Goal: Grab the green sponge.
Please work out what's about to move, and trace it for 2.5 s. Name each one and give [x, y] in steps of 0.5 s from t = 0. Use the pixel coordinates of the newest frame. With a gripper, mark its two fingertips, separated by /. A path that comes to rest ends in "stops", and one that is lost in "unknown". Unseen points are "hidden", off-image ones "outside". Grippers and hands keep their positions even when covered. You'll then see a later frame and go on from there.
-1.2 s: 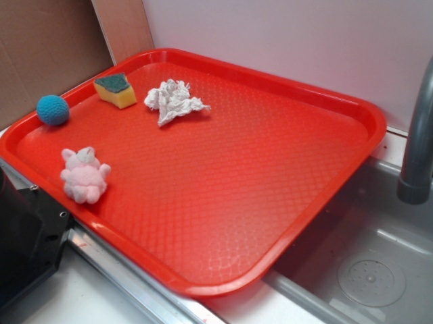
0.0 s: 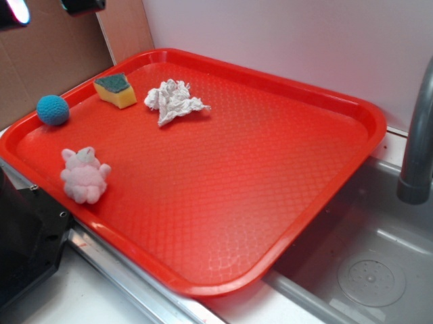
green and yellow sponge: [115, 90] [115, 90] [115, 90] [118, 89] [121, 82] [132, 53]
robot's right gripper: [27, 29]/[88, 16] [60, 58]/[111, 40] [89, 86]/[130, 69] [98, 102]/[135, 87] [110, 97]/[136, 88] [126, 63]/[158, 58]

